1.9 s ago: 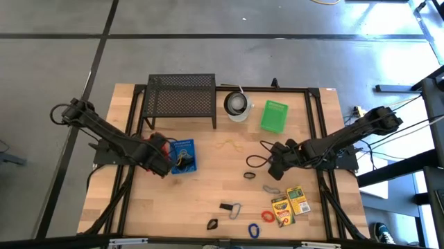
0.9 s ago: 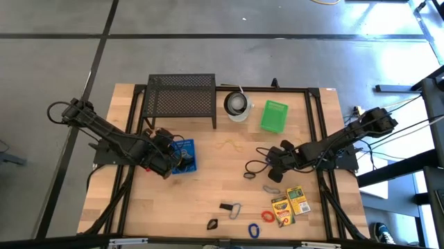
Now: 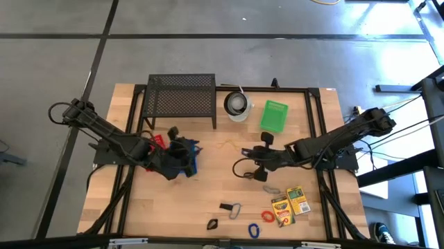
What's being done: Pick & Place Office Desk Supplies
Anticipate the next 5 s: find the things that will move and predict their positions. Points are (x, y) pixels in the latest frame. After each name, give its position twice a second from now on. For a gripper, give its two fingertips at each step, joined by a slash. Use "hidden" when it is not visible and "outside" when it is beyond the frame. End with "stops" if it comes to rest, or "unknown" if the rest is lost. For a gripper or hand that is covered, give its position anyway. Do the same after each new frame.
robot's left gripper: (200, 142)/(203, 148) (221, 154)/(223, 164) (232, 160)/(232, 169) (233, 165)/(233, 166) (232, 164)/(232, 165) (198, 153)/(199, 153) (161, 152)/(161, 152) (156, 158)/(156, 159) (158, 158)/(159, 159) (153, 156)/(158, 160) (152, 155)/(157, 159)
robot's right gripper: (246, 155)/(246, 155) (234, 165)/(234, 164) (233, 167)/(233, 167) (233, 168)/(233, 167) (234, 170)/(233, 162) (250, 168)/(250, 157) (254, 166)/(255, 157) (271, 155)/(275, 149) (281, 158)/(286, 153) (287, 157)/(295, 151) (289, 159)/(295, 155)

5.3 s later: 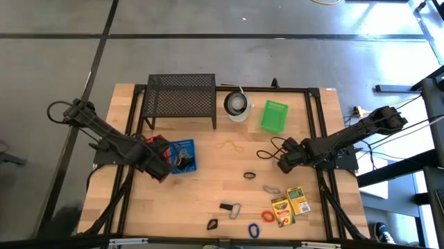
robot's left gripper: (158, 153)/(163, 158) (163, 150)/(168, 155) (170, 143)/(174, 148) (189, 146)/(193, 153) (204, 152)/(207, 161) (231, 151)/(234, 163) (245, 158)/(246, 171) (246, 159)/(247, 168) (246, 163)/(246, 164) (243, 161)/(243, 161) (219, 156)/(219, 156)
robot's right gripper: (288, 160)/(292, 157) (289, 159)/(289, 159) (276, 159)/(276, 159) (256, 156)/(256, 155) (245, 151)/(245, 151) (242, 156)/(242, 156) (241, 157)/(241, 157) (241, 157)/(241, 157) (241, 157)/(241, 156) (244, 161)/(243, 151) (247, 162)/(246, 151)

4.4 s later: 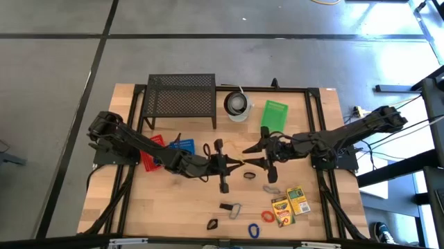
robot's left gripper: (245, 162)/(245, 163) (226, 157)/(226, 157) (196, 151)/(196, 151) (189, 153)/(189, 153) (186, 158)/(186, 158) (186, 156)/(188, 159) (188, 154)/(192, 160) (189, 151)/(193, 159) (189, 150)/(194, 157) (192, 151)/(196, 158) (194, 152)/(199, 159)
robot's right gripper: (243, 161)/(242, 152) (247, 162)/(246, 151) (247, 162)/(247, 151) (246, 163)/(245, 153) (246, 163)/(245, 153) (246, 163)/(246, 154) (253, 165)/(255, 156) (271, 176)/(275, 169) (273, 193)/(274, 185) (273, 193)/(273, 185) (273, 191)/(273, 191)

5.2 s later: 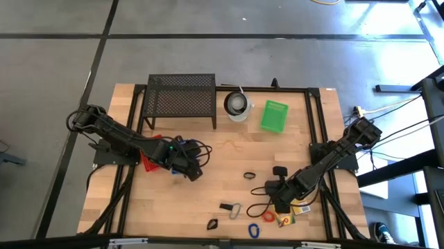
gray hair tie: hidden hidden (244, 159) (234, 165) (234, 165) (235, 165) (236, 164) (237, 163) hidden hidden hidden
robot's left gripper: (196, 153)/(200, 160) (206, 156)/(209, 164) (222, 157)/(224, 166) (228, 158)/(229, 171) (234, 160)/(234, 174) (237, 161)/(237, 170) (237, 165)/(237, 165) (235, 159)/(235, 160) (204, 146)/(204, 146) (188, 153)/(188, 153) (183, 148)/(186, 151)
robot's right gripper: (273, 192)/(272, 191) (260, 175)/(260, 175) (245, 164)/(245, 164) (237, 167)/(237, 167) (234, 167)/(234, 166) (234, 167)/(234, 166) (234, 167)/(234, 166) (236, 172)/(237, 161) (241, 170)/(242, 159) (240, 165)/(242, 155) (241, 164)/(242, 155)

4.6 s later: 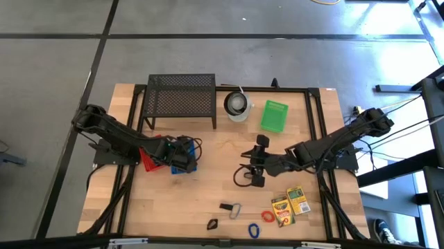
black hair tie: (249, 175) (249, 175) (249, 175) (249, 175) (249, 175) (249, 175) (248, 174) (239, 170) (231, 168) (227, 165) (226, 162)
robot's left gripper: (188, 152)/(188, 153) (183, 147)/(187, 151) (191, 147)/(196, 152) (204, 153)/(207, 159) (204, 153)/(207, 159) (204, 154)/(207, 160) (206, 150)/(209, 156) (214, 151)/(215, 158) (214, 156)/(215, 164) (223, 158)/(222, 166) (229, 158)/(229, 166)
robot's right gripper: (240, 164)/(242, 154) (243, 167)/(245, 157) (256, 174)/(257, 165) (254, 176)/(254, 167) (252, 178)/(253, 169) (252, 177)/(252, 173) (252, 176)/(252, 176) (240, 171)/(240, 170) (234, 169)/(234, 168) (230, 164)/(230, 163) (229, 164)/(229, 163)

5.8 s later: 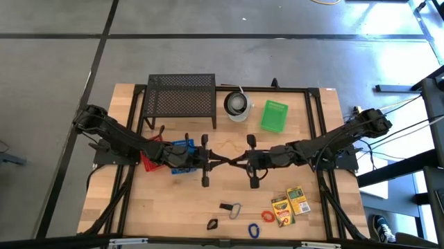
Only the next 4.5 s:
robot's left gripper: (229, 160)/(229, 160) (228, 154)/(228, 154) (202, 144)/(202, 144) (191, 151)/(191, 151) (188, 151)/(189, 153) (186, 151)/(189, 156) (185, 149)/(189, 154) (186, 149)/(189, 154) stops
robot's right gripper: (229, 164)/(229, 162) (235, 167)/(235, 156) (246, 160)/(247, 150) (245, 154)/(248, 145) (243, 158)/(245, 149) (240, 150)/(244, 143) (235, 148)/(239, 141) (232, 146)/(236, 140) (233, 146)/(233, 146) (229, 151)/(229, 151)

